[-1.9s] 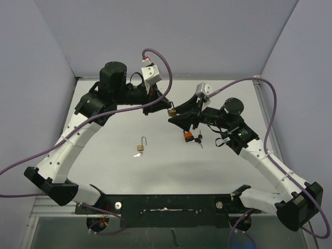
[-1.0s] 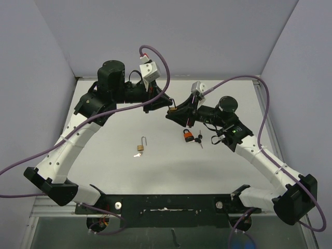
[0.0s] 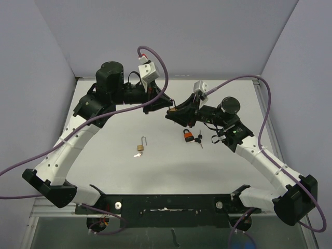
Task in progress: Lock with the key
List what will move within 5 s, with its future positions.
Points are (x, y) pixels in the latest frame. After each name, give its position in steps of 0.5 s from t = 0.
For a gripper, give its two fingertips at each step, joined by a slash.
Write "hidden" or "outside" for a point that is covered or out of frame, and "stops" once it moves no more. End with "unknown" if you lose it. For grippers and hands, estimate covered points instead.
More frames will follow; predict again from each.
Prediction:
small silver keys: hidden hidden hidden hidden (175, 120) hidden (179, 120) hidden hidden (173, 116) (171, 112)
robot's left gripper: (172, 101)/(173, 103) (172, 103)/(173, 104) (173, 103)/(173, 104) (173, 104)/(173, 105) (173, 104)/(174, 105) (175, 103)/(175, 104) (175, 103)/(176, 104) (177, 104)/(177, 106) (176, 100)/(177, 102) (167, 96)/(167, 97) (168, 95)/(168, 96)
robot's right gripper: (166, 115)/(167, 112) (166, 118)/(167, 114) (166, 116)/(167, 113) (167, 115)/(167, 112) (166, 114)/(167, 110) (168, 111)/(168, 107) (169, 114)/(168, 110) (169, 113)/(169, 109) (169, 110)/(168, 105) (175, 117)/(180, 99) (172, 119)/(180, 107)

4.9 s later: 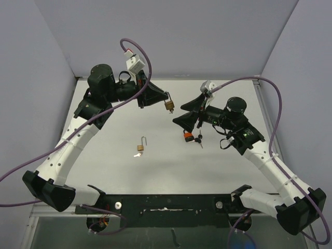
brass padlock: (169, 103) (169, 102) (169, 101) (164, 91) (160, 94) (158, 124) (159, 145) (161, 144) (161, 144) (161, 144) hidden
small silver keys: (171, 112) hidden (172, 109) (167, 118) (168, 125) hidden (169, 137) hidden hidden hidden hidden
robot's left gripper: (168, 95)/(168, 96) (168, 95)/(169, 96) (168, 93)/(168, 94) (164, 89)/(164, 90) (157, 73)/(158, 74) (157, 122)/(158, 122) (159, 139)/(160, 139) (160, 138)/(162, 138) (154, 130)/(160, 130) (123, 110)/(131, 109) (110, 120)/(119, 118)
robot's right gripper: (173, 119)/(180, 107) (169, 114)/(175, 103) (169, 111)/(170, 109) (166, 114)/(167, 113) (167, 129)/(168, 128) (172, 130)/(173, 129) (170, 139)/(171, 139) (166, 141)/(169, 140) (164, 140)/(170, 137) (142, 140)/(148, 134) (140, 149)/(147, 143)

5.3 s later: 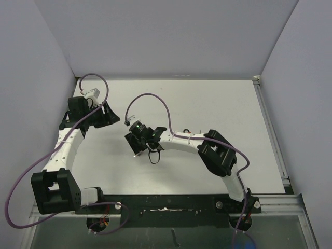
brass padlock: hidden hidden hidden (143, 117) (153, 110) (164, 104) (169, 104) (170, 105) (170, 106) (171, 106) (172, 108)
small silver keys: (139, 154) (139, 154) (139, 154) hidden hidden hidden (175, 119) stops
robot's left gripper: (110, 121)/(119, 119) (112, 124)/(120, 121) (112, 123)/(120, 121) (110, 117)/(119, 115) (123, 102)/(129, 104) (143, 94)/(146, 102) (155, 94)/(157, 104) (161, 93)/(163, 101) (166, 98)/(167, 100) (167, 98)/(167, 99) (169, 100)/(169, 101)
robot's right gripper: (135, 149)/(144, 143) (136, 150)/(144, 145) (141, 149)/(144, 147) (143, 140)/(147, 137) (156, 110)/(159, 106) (170, 112)/(170, 107) (173, 114)/(172, 108) (173, 114)/(172, 108) (173, 113)/(173, 108) (173, 114)/(173, 107) (174, 118)/(177, 104)

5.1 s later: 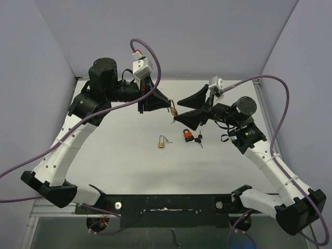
robot's right gripper: (174, 116)/(177, 102) (172, 116)/(175, 105) (170, 112)/(170, 109) (169, 113)/(170, 109) (169, 115)/(169, 111) (169, 114)/(169, 110) (168, 114)/(169, 111) (170, 117)/(171, 113) (170, 117)/(171, 112) (169, 114)/(170, 110) (169, 112)/(170, 108)

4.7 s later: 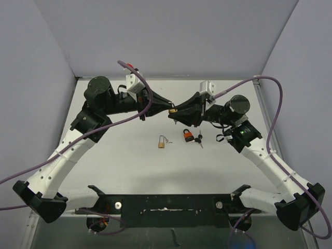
brass padlock: (173, 109) (172, 105) (160, 95) (161, 96) (161, 98) (160, 95) (148, 79) (140, 125) (136, 144) (134, 149) (131, 145)
small silver keys: (175, 121) (175, 116) (162, 104) (163, 105) (165, 111) (166, 110) (163, 120) (150, 126) (145, 137) (140, 140) (138, 142)
robot's left gripper: (173, 106)/(173, 107) (171, 99)/(172, 100) (156, 85)/(157, 85) (158, 87)/(158, 87) (158, 88)/(159, 89) (156, 86)/(157, 87) (143, 69)/(144, 70) (137, 117)/(138, 117) (134, 136)/(135, 136) (132, 144)/(133, 144) (129, 139)/(131, 138)
robot's right gripper: (169, 113)/(169, 109) (168, 109)/(169, 104) (171, 114)/(181, 97) (167, 111)/(177, 98) (160, 107)/(166, 97) (160, 104)/(161, 103) (160, 119)/(161, 118) (149, 127)/(150, 126) (146, 142)/(147, 141) (140, 144)/(141, 143) (137, 147)/(140, 144)

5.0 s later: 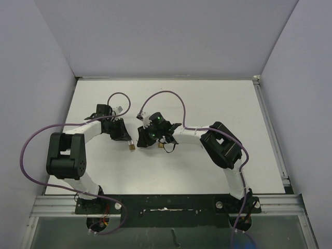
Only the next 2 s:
robot's left gripper: (129, 139)/(131, 139) (128, 137)/(132, 136) (119, 124)/(133, 121) (101, 125)/(115, 119) (94, 125)/(109, 118)
robot's right gripper: (138, 146)/(140, 144) (136, 148)/(142, 143) (156, 120)/(165, 115) (225, 110)/(238, 113) (239, 112)/(254, 117)

